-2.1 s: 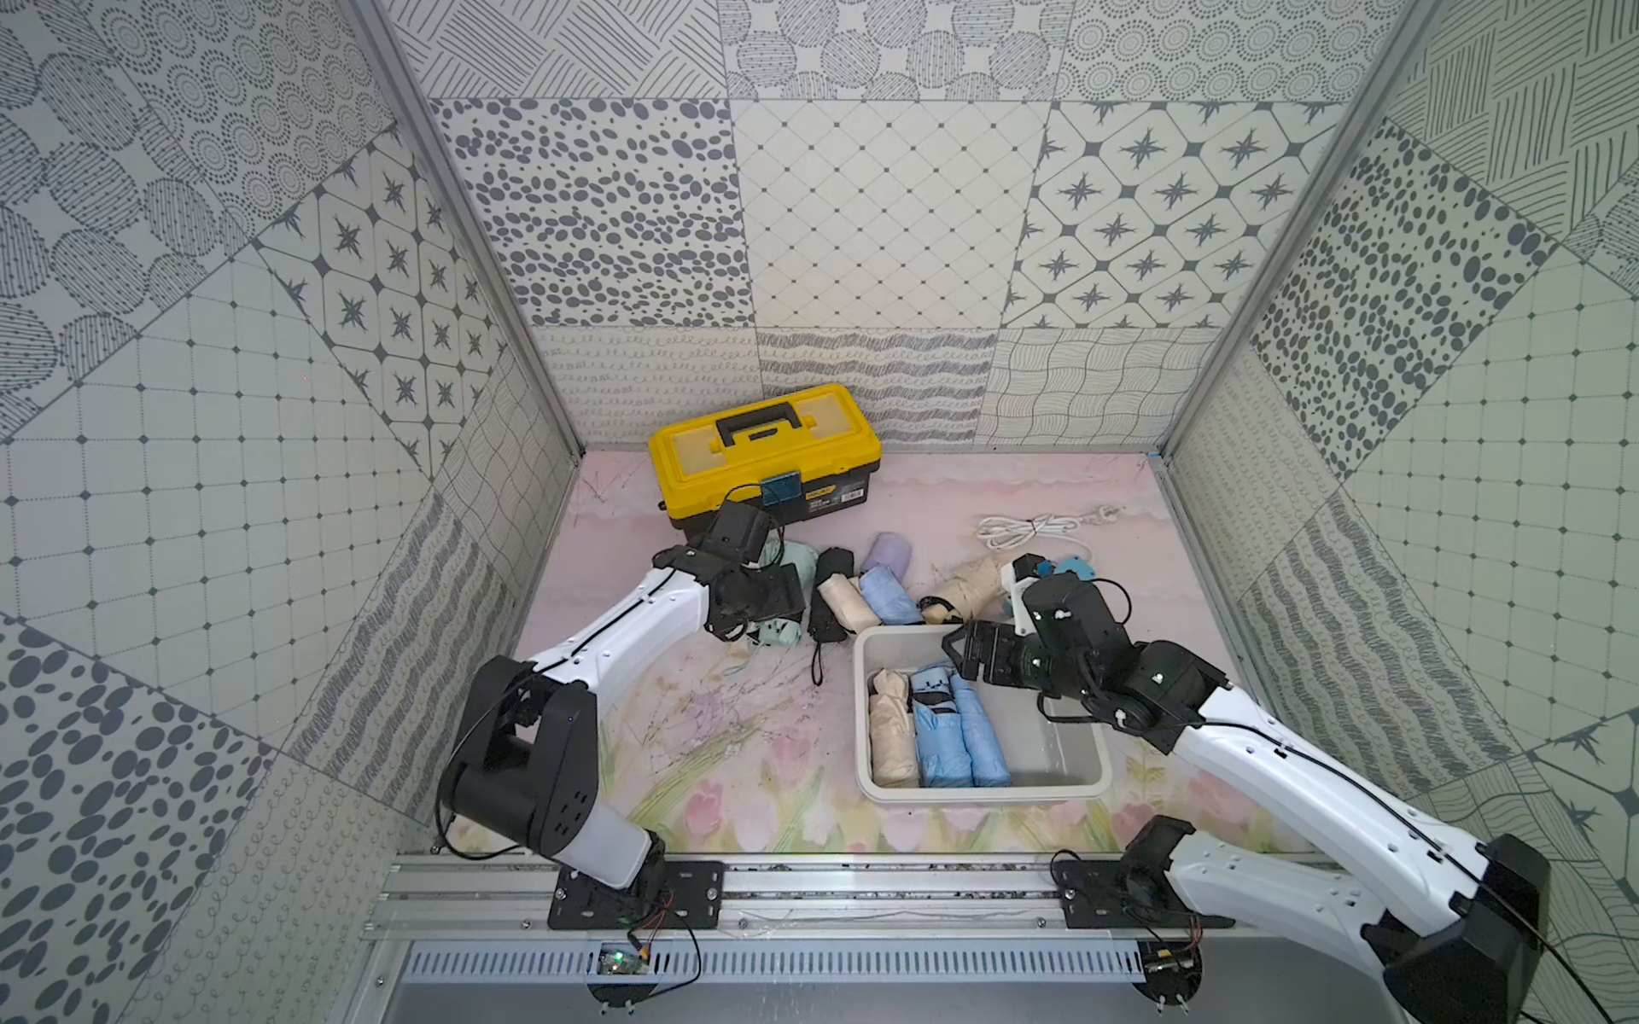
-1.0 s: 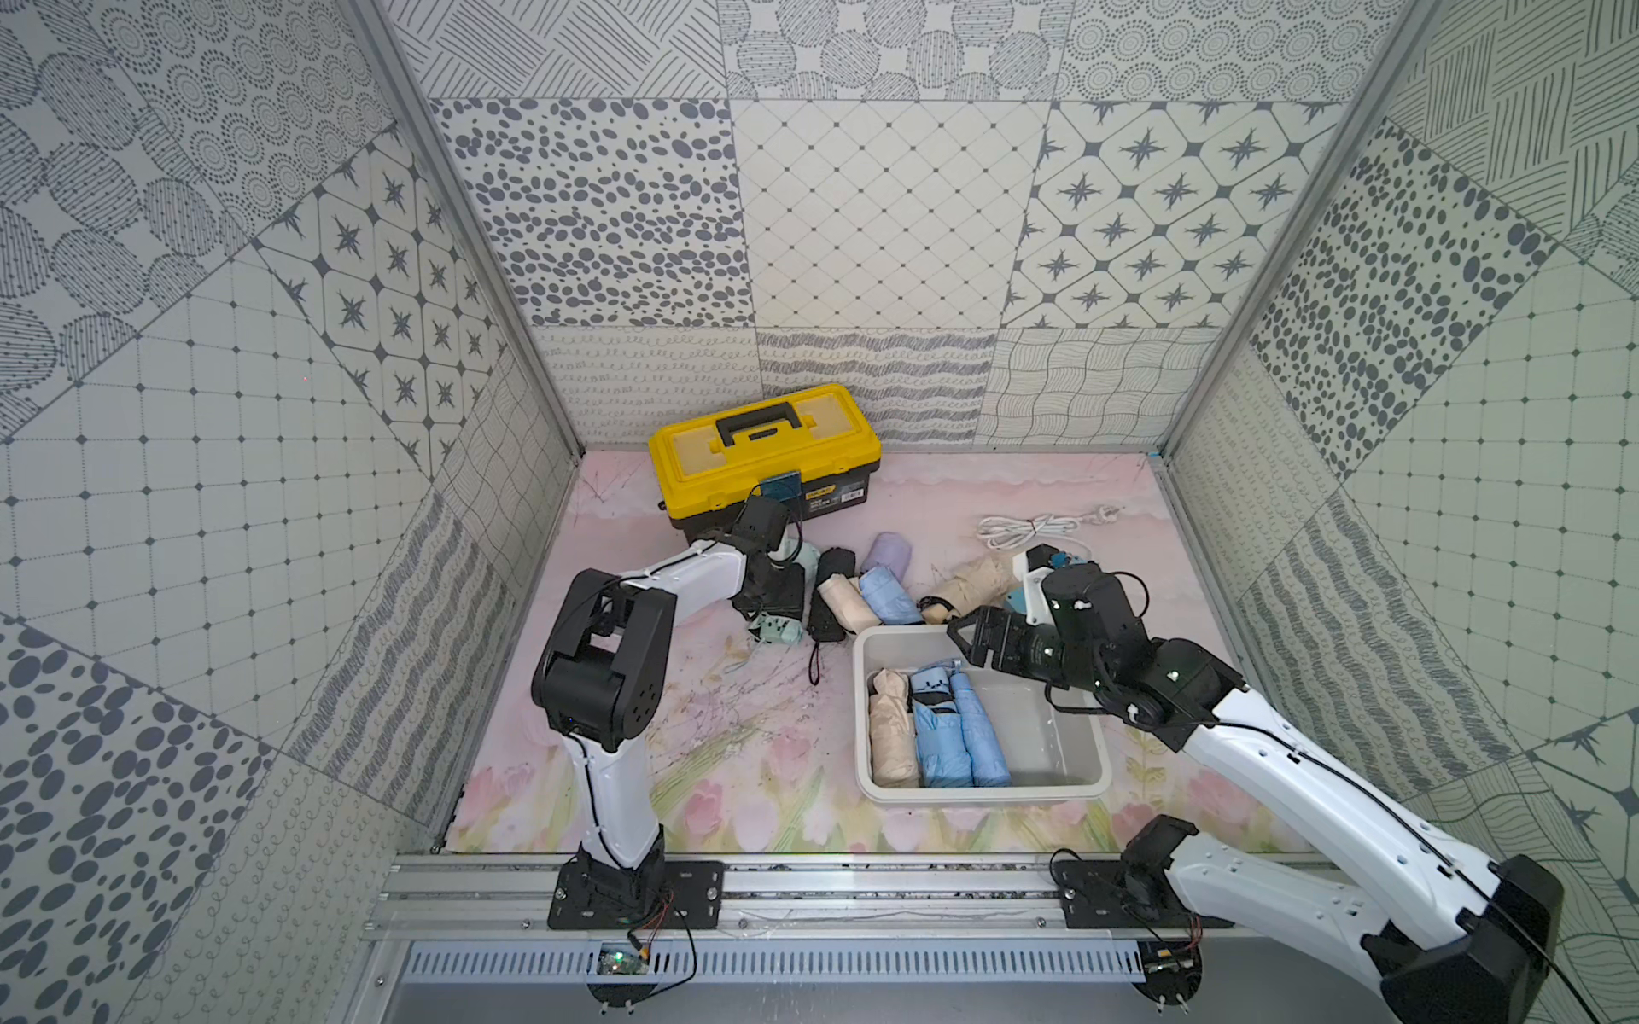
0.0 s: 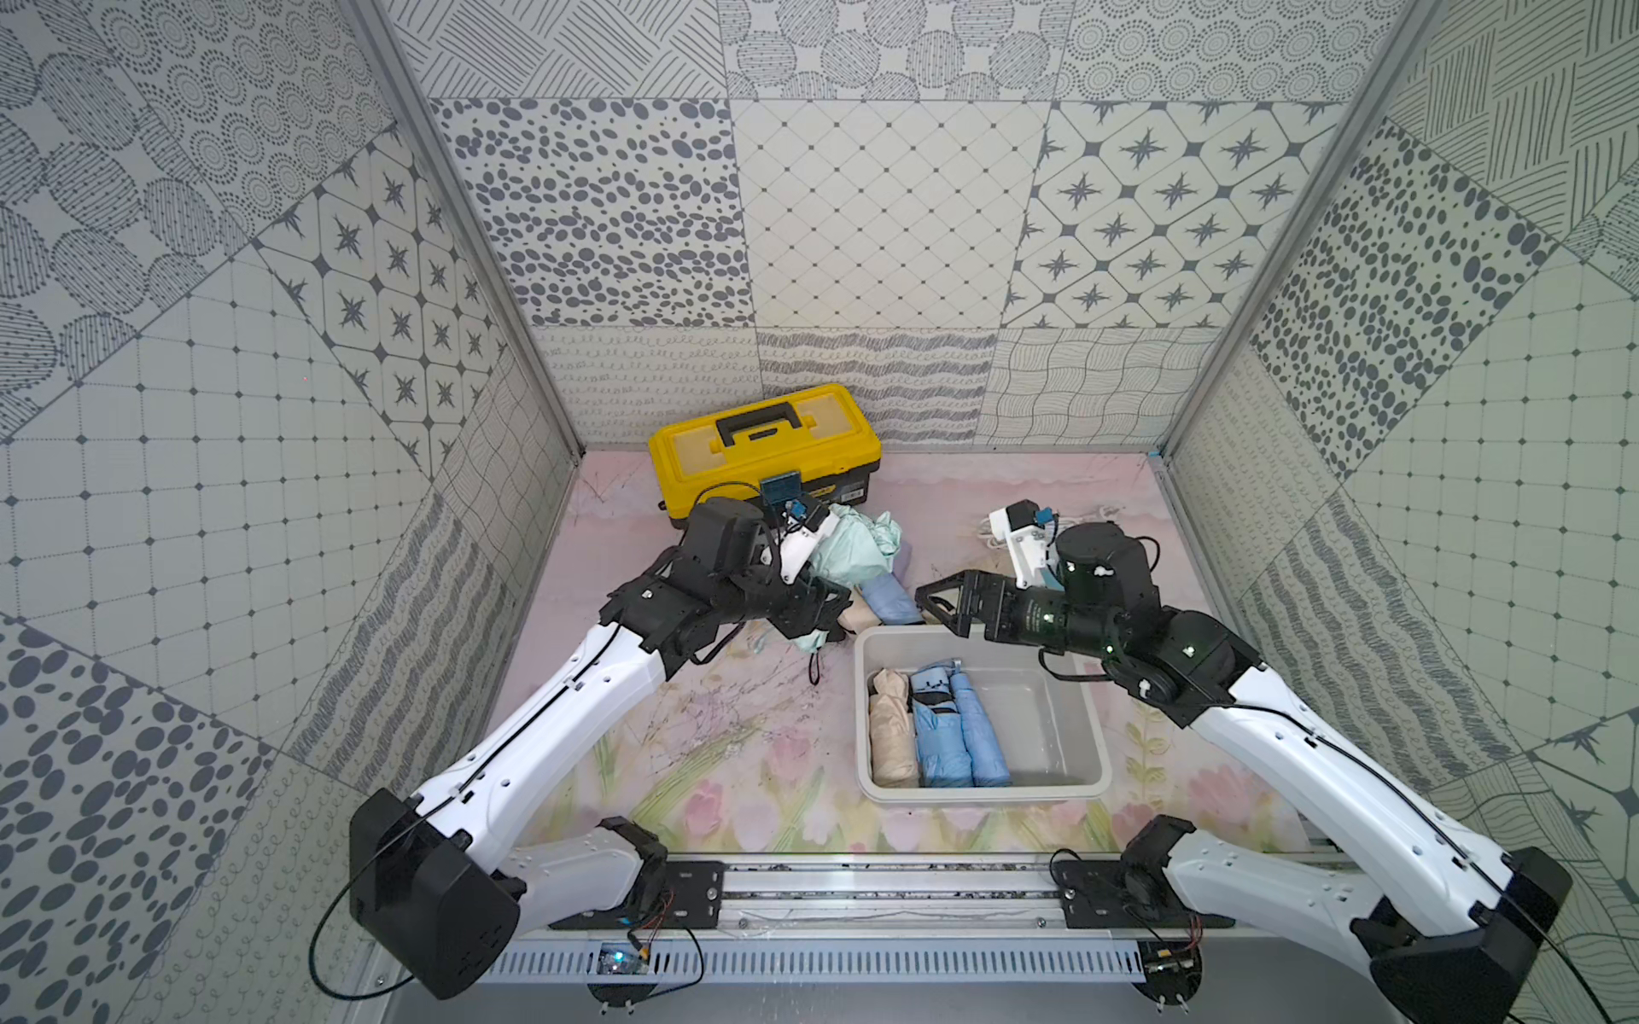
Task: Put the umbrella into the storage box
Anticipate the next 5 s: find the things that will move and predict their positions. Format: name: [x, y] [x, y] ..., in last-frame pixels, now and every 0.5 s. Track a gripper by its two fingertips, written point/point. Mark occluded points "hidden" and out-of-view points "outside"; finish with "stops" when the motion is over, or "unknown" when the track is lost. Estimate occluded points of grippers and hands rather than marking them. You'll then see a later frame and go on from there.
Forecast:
mint green folded umbrella: [848, 561] [881, 586] [895, 587] [909, 585] [931, 553] [941, 507] [940, 492] [940, 499] [940, 511] [930, 557] [945, 602]
robot's left gripper: [823, 573]/[847, 594] [865, 590]/[882, 623] [872, 596]/[886, 632] [862, 559]/[893, 630] [810, 528]/[869, 535] [856, 539]/[876, 489] [890, 529]/[894, 475] [908, 509]/[908, 458] [907, 497]/[907, 475] [902, 526]/[910, 511] [942, 570]/[951, 566]
robot's right gripper: [917, 596]/[960, 604] [878, 571]/[909, 581] [875, 581]/[894, 588] [894, 584]/[908, 594] [937, 535]/[944, 550] [955, 486]/[958, 502] [947, 475]/[947, 490] [946, 484]/[945, 499] [959, 489]/[961, 524] [1004, 567]/[1049, 579] [976, 654]/[1021, 647]

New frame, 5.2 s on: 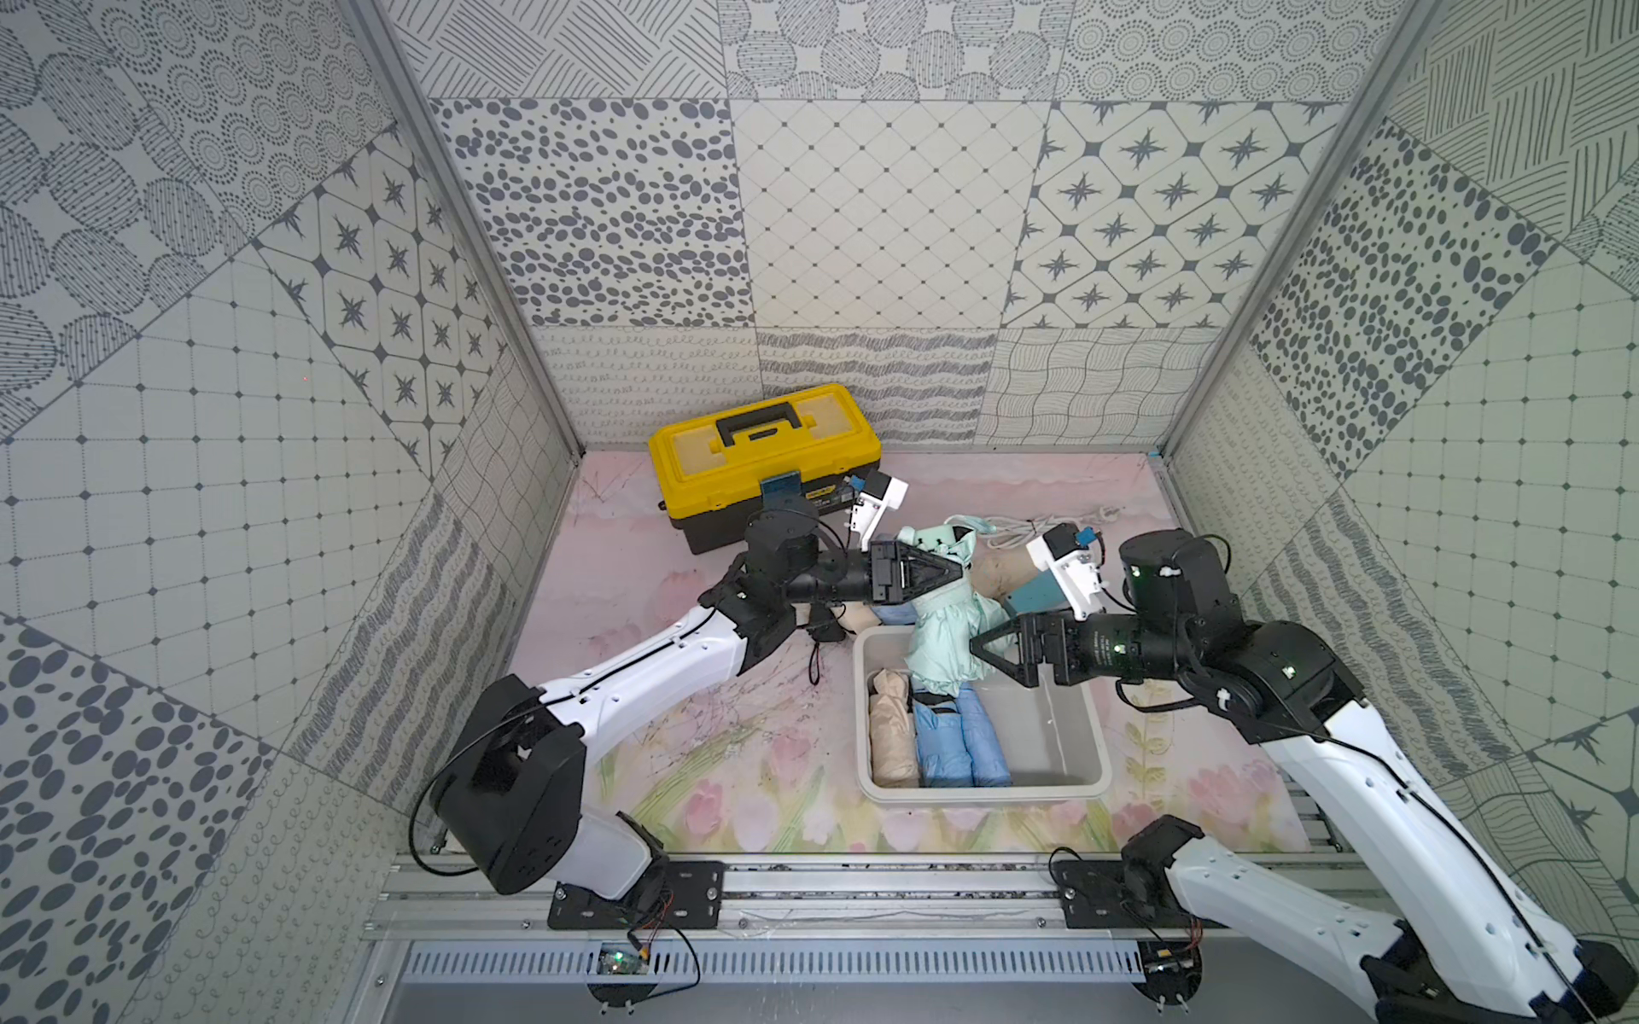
mint green folded umbrella: [950, 617] [960, 630] [973, 644] [998, 678] [1026, 721] [1029, 732] [1022, 732] [987, 731] [927, 726] stops
white storage box: [981, 714] [981, 714] [981, 714] [981, 714] [981, 714] [981, 714] [976, 715] [939, 718] [872, 714] [858, 712] [858, 712]
robot's left gripper: [955, 574]/[961, 572] [976, 585]/[977, 586] [973, 586]/[977, 591] [902, 597]/[928, 598] [848, 669]/[893, 657] [849, 705]/[887, 696] [855, 703]/[876, 699] [821, 700]/[832, 699] [749, 705]/[759, 703] [705, 701]/[764, 684] [713, 693]/[768, 669]
robot's right gripper: [972, 646]/[1014, 638] [942, 623]/[966, 619] [945, 626]/[955, 625] [1001, 692]/[1023, 692] [1002, 715]/[1028, 709] [999, 729]/[1027, 725] [974, 702]/[1031, 699] [1009, 631]/[1065, 648] [1006, 607]/[1061, 630] [988, 593]/[1045, 591] [985, 624]/[1019, 578]

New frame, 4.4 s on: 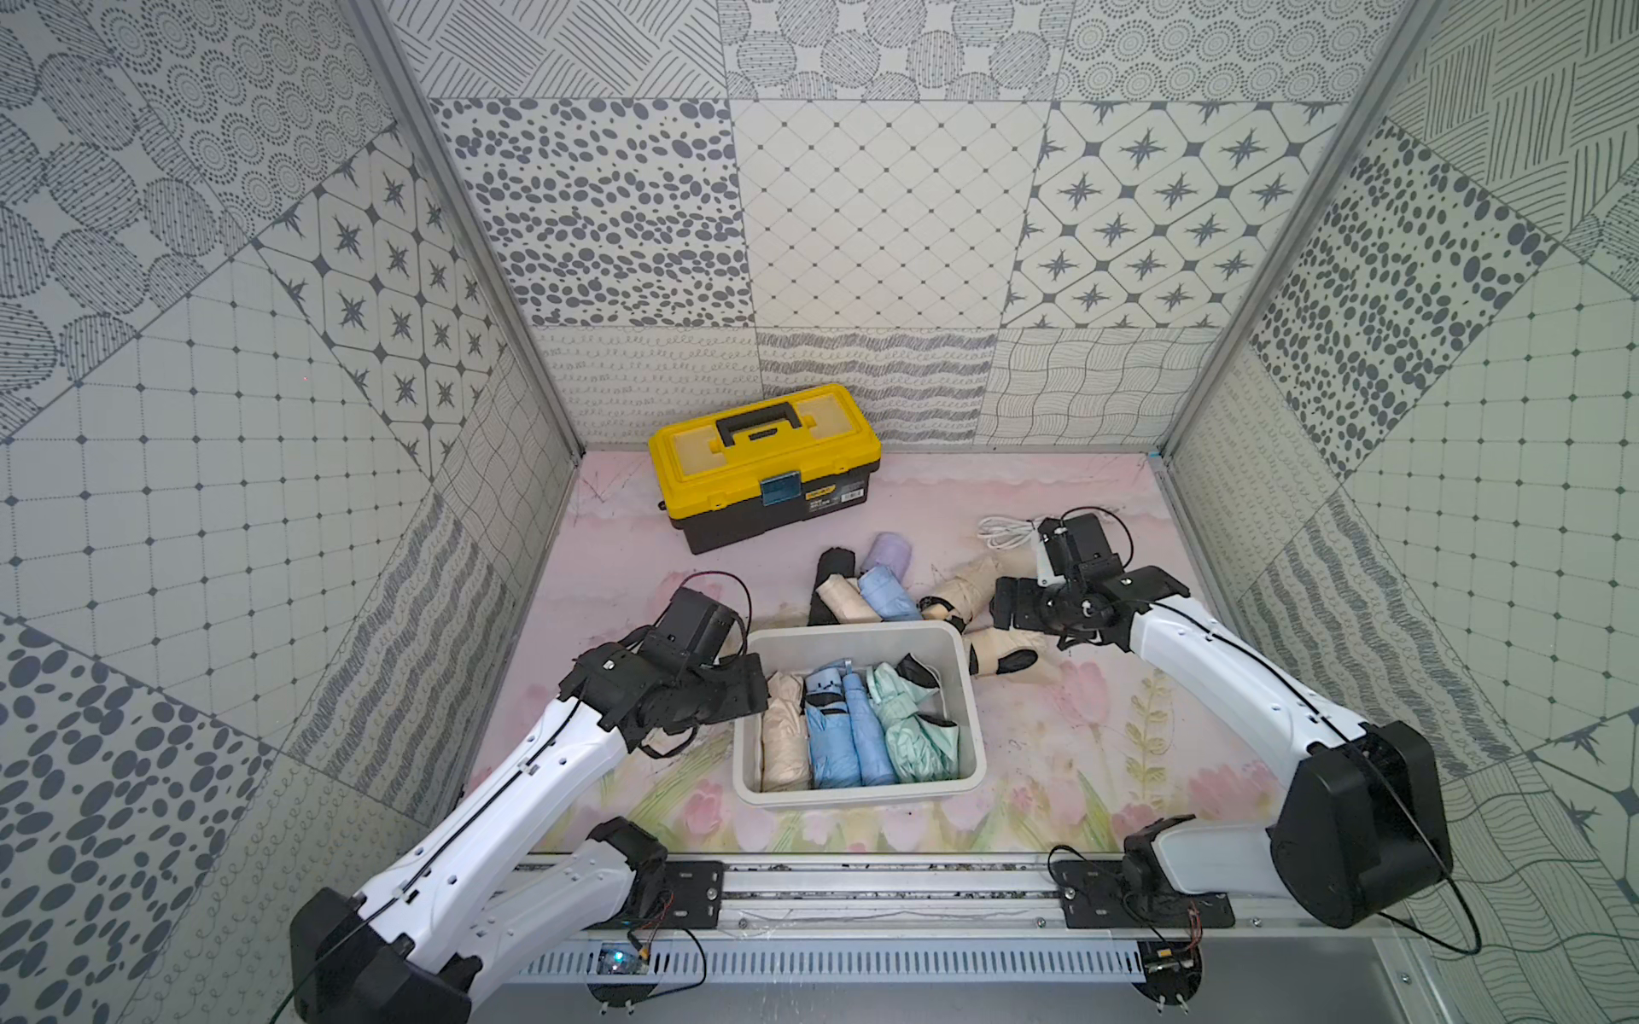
mint green folded umbrella: [914, 722] [914, 722] [914, 722] [914, 722] [915, 724] [917, 735] [917, 748] [917, 748] [932, 750] [976, 742] [1014, 735]
white storage box: [858, 712] [858, 712] [858, 712] [858, 712] [857, 713] [855, 722] [855, 730] [855, 730] [873, 730] [925, 727] [963, 724]
beige folded umbrella with black trim: [1004, 650] [1004, 650] [1004, 650] [1004, 650] [1006, 652] [1014, 663] [1032, 676] [1055, 632] [1060, 625] [1004, 666] [919, 704]
robot's left gripper: [707, 703]/[764, 688] [705, 694]/[764, 670] [738, 691]/[779, 675] [748, 692]/[771, 684] [741, 691]/[759, 686] [735, 687]/[770, 678] [736, 688]/[779, 677] [748, 697]/[784, 690] [773, 695]/[783, 692] [809, 708]/[820, 705] [840, 719]/[867, 704]
robot's right gripper: [992, 607]/[1049, 614] [982, 610]/[1021, 571] [993, 671]/[1006, 617] [983, 676]/[987, 624] [983, 679]/[983, 635] [995, 692]/[996, 660] [1022, 700]/[1030, 672] [1033, 645]/[1052, 627] [1031, 607]/[1057, 598] [979, 641]/[1006, 642] [895, 678]/[922, 681]

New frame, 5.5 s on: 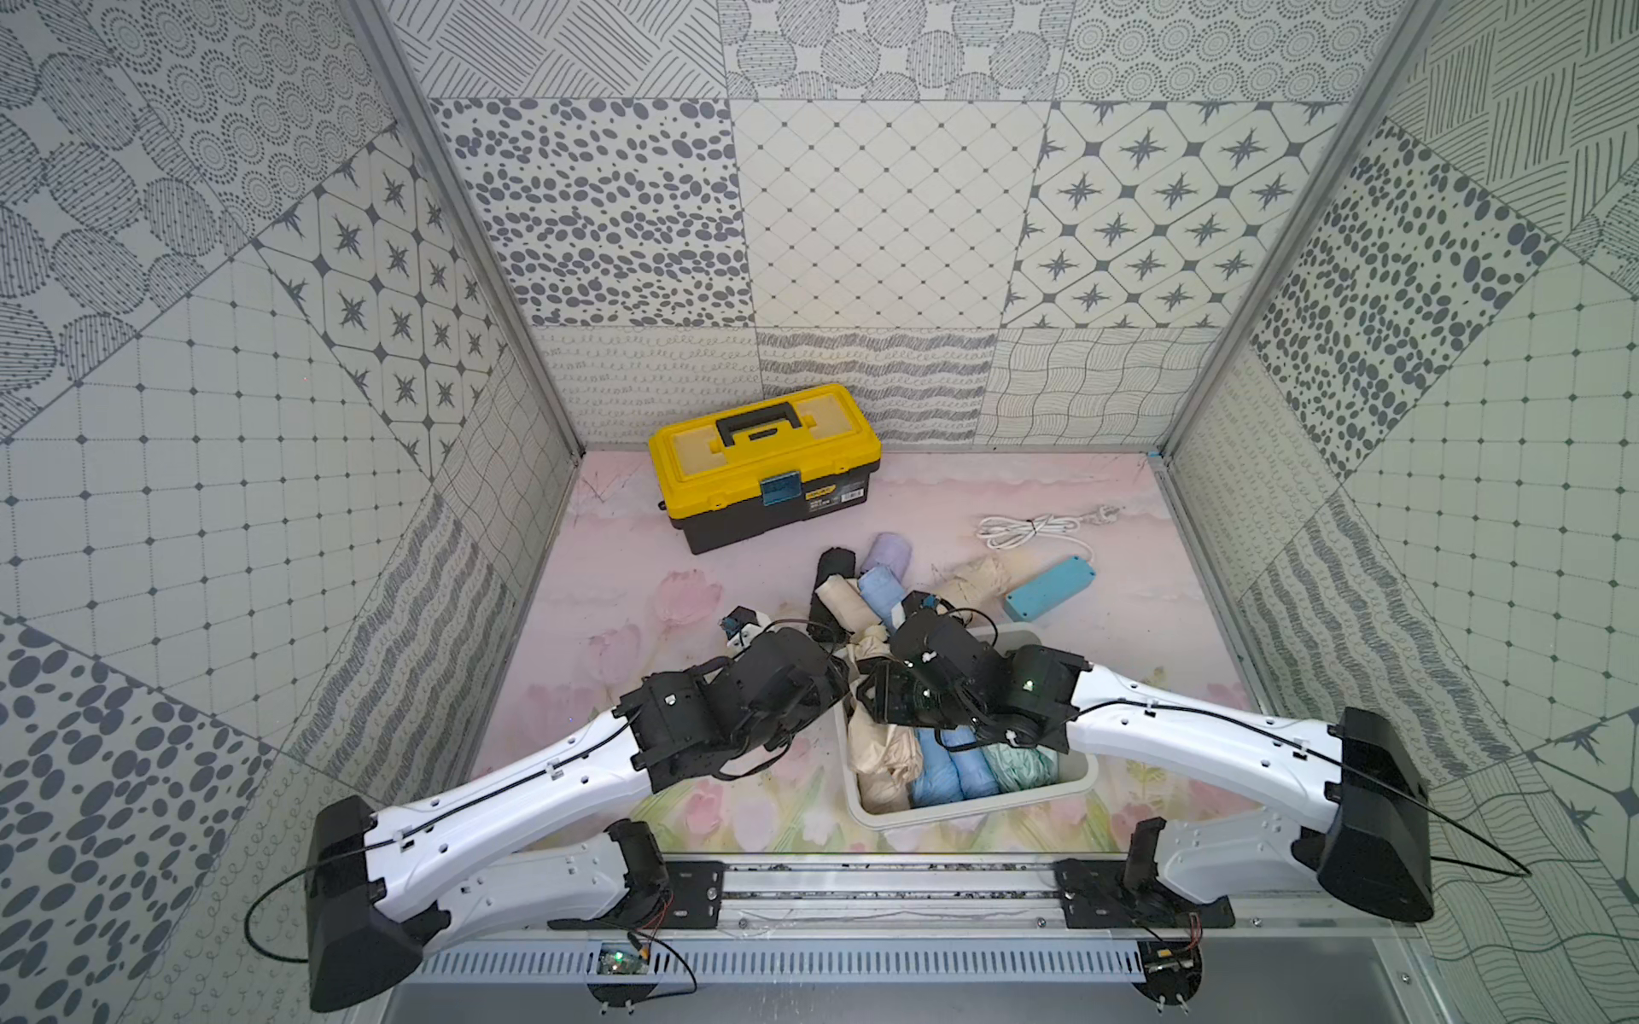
cream folded umbrella: [853, 609] [853, 609] [853, 609] [853, 609] [853, 609] [853, 609] [853, 609] [853, 609] [852, 609] [839, 593] [822, 567]
robot's left gripper: [808, 697]/[844, 666] [788, 694]/[823, 664] [781, 697]/[816, 667] [778, 700]/[812, 670] [778, 690]/[811, 660] [782, 675]/[825, 640] [806, 619]/[843, 587] [823, 599]/[847, 574] [835, 594]/[849, 580] [806, 568]/[819, 555] [774, 540]/[783, 522]
robot's right gripper: [858, 696]/[884, 698] [875, 704]/[901, 706] [873, 728]/[900, 729] [855, 732]/[899, 734] [883, 744]/[916, 743] [879, 742]/[923, 742] [918, 667]/[961, 675] [917, 666]/[960, 673] [920, 662]/[962, 671] [917, 651]/[958, 661] [866, 572]/[893, 601]

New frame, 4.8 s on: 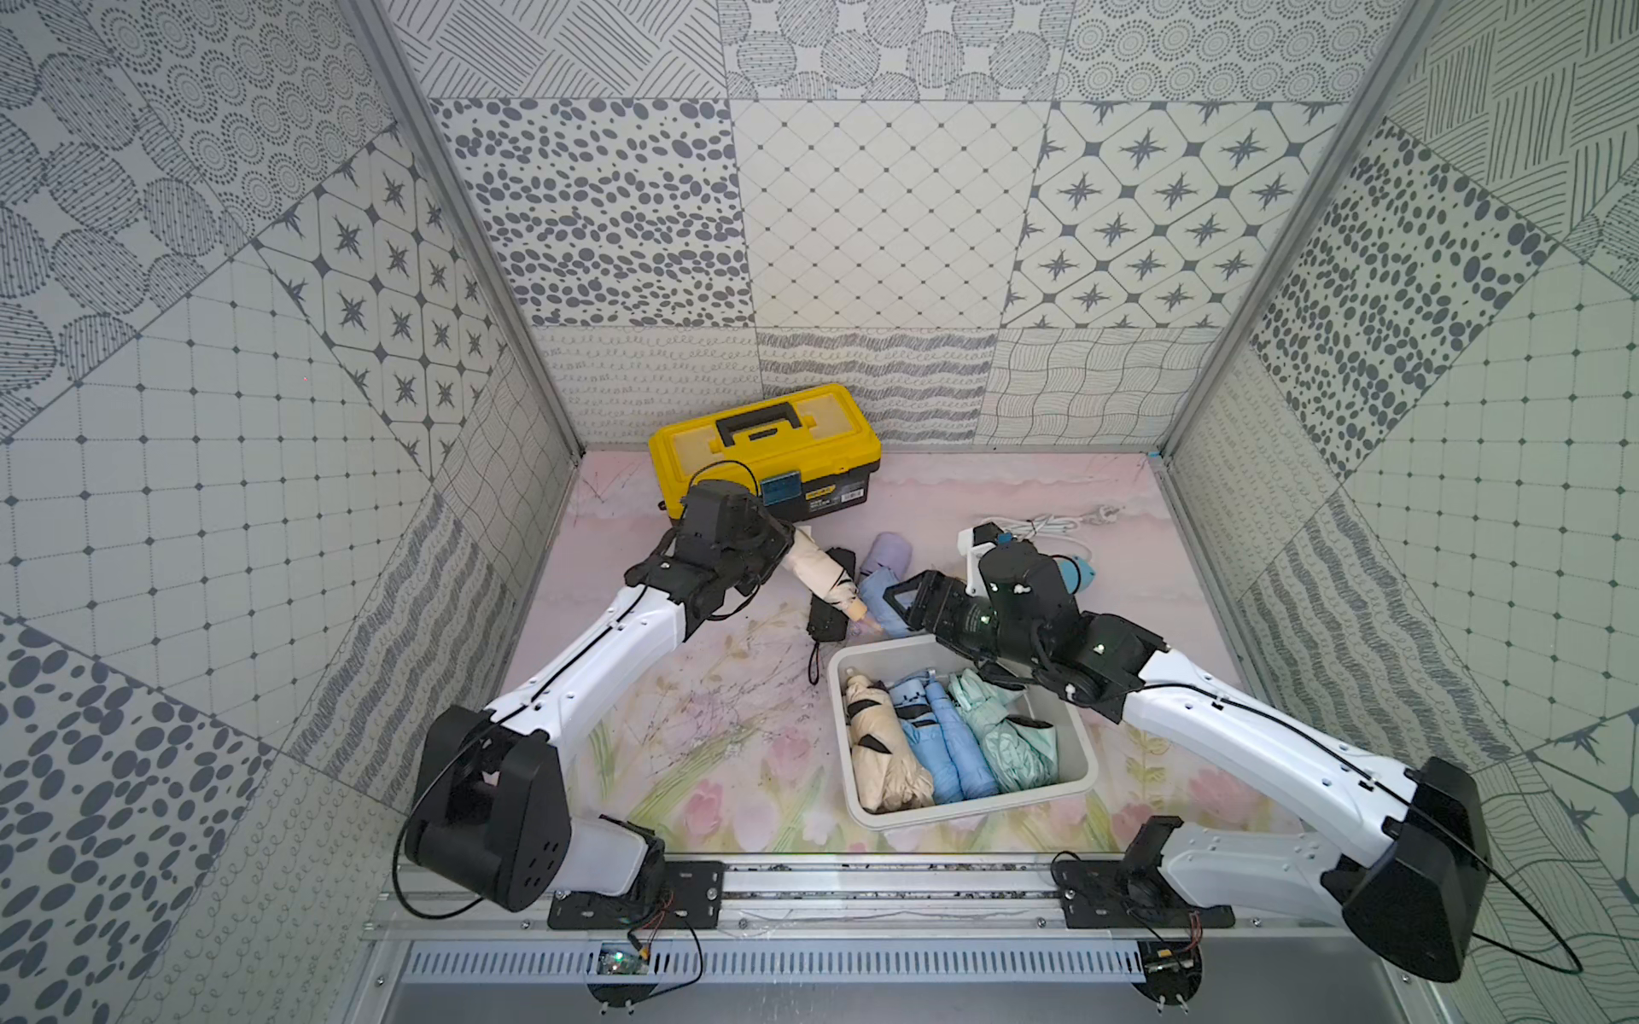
cream folded umbrella: [822, 573] [821, 559] [820, 544] [817, 535] [812, 530] [808, 530] [829, 543] [904, 577] [955, 623] [958, 675] [944, 702]
robot's left gripper: [781, 545]/[793, 529] [761, 543]/[766, 523] [772, 538]/[774, 519] [764, 525]/[763, 507] [759, 521]/[758, 503] [752, 525]/[751, 508] [743, 536]/[739, 498] [734, 568]/[743, 528] [782, 655]/[806, 621] [811, 729]/[840, 703] [830, 751]/[852, 735]
robot's right gripper: [885, 594]/[920, 615] [847, 571]/[865, 608] [822, 542]/[820, 588] [820, 518]/[810, 560] [809, 509]/[799, 546] [805, 507]/[799, 532] [807, 512]/[805, 530] [904, 557]/[912, 574] [944, 609]/[963, 616] [937, 680]/[956, 679] [921, 714]/[940, 709]

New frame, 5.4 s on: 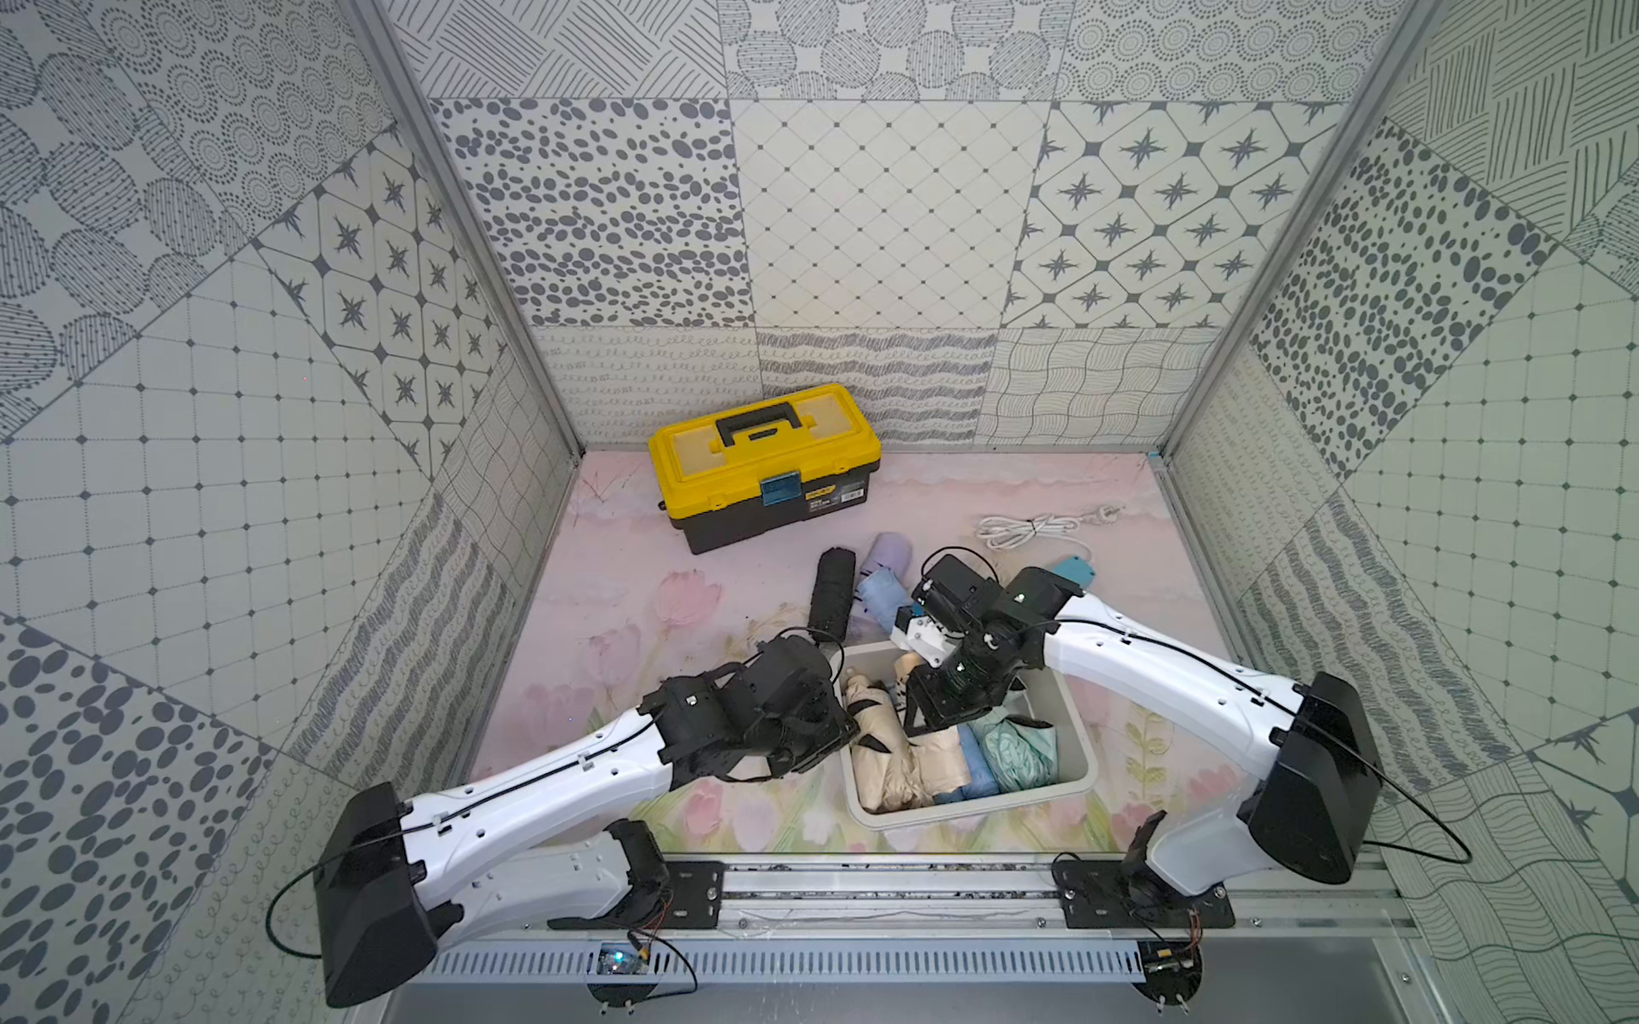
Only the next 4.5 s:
light blue folded umbrella: [891, 602] [891, 602] [891, 602] [891, 602] [891, 602] [891, 603] [891, 607] [891, 602] [885, 584] [881, 560]
robot's left gripper: [839, 739]/[856, 728] [846, 733]/[858, 726] [840, 730]/[860, 719] [784, 678]/[827, 653] [752, 649]/[794, 618] [750, 631]/[790, 599] [753, 629]/[792, 598] [751, 629]/[789, 599] [761, 595]/[803, 575] [797, 551]/[847, 556]
robot's right gripper: [907, 733]/[931, 726] [912, 719]/[944, 712] [916, 727]/[946, 724] [895, 584]/[943, 582] [856, 590]/[911, 579] [852, 598]/[902, 582] [857, 597]/[897, 582] [863, 592]/[889, 581] [859, 534]/[887, 531] [874, 492]/[901, 499]

